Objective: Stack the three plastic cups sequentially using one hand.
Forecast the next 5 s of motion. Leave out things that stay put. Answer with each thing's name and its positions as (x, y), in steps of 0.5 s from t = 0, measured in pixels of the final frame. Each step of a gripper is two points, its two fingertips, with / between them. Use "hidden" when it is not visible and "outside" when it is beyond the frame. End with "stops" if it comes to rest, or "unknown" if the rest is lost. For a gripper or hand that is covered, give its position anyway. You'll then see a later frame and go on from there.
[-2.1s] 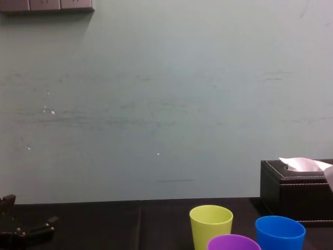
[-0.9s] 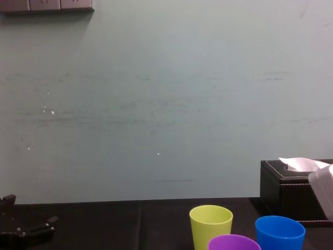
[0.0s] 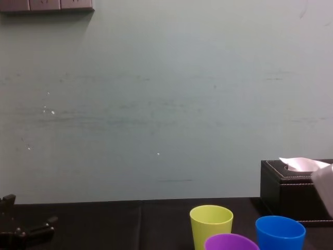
purple plastic cup: (231, 243) (246, 230) (233, 190) (218, 181) (207, 183) (209, 190) (211, 198) (212, 204) (211, 215) (211, 227) (211, 227)
right gripper: outside (228, 224)/(271, 213) (213, 182)/(252, 174) (198, 173)/(233, 166) (188, 176)/(220, 169) (191, 184)/(222, 177) (193, 192)/(224, 184) (194, 199)/(225, 190) (192, 202)/(227, 192) (189, 203)/(231, 191) outside

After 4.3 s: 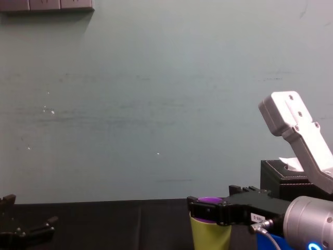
blue plastic cup: (280, 236) (280, 236) (280, 236) (280, 236) (280, 236) (280, 236) (280, 236) (278, 236) (276, 236) (275, 236) (275, 232)
right gripper: (189, 203)/(231, 191) outside outside outside (294, 249)/(327, 248) (282, 249)/(319, 245) (266, 249)/(310, 240) (257, 249)/(302, 237) (258, 249)/(296, 237) (260, 248)/(292, 236) (263, 238)/(293, 228)

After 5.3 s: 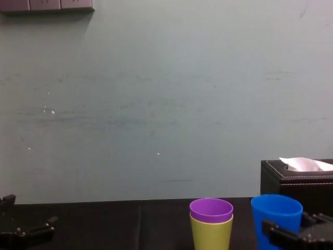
blue plastic cup: (275, 227) (254, 192) (233, 169) (217, 169) (213, 178) (213, 190) (212, 202) (211, 204) (211, 210) (211, 217) (211, 221)
right gripper: (264, 227)/(294, 216) (243, 187)/(272, 179) (221, 160)/(250, 156) (205, 160)/(233, 156) (201, 170)/(229, 164) (201, 184)/(228, 176) (201, 197)/(228, 187) (199, 200)/(227, 190) (214, 193)/(247, 184) (228, 185)/(268, 178) (252, 185)/(295, 178)

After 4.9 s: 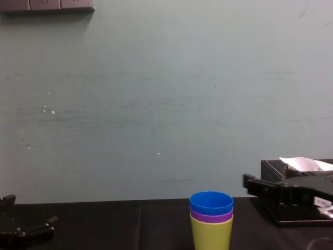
right gripper: (245, 181)/(288, 174) (278, 201)/(324, 192) (275, 227)/(320, 216) (275, 226)/(320, 215) stops

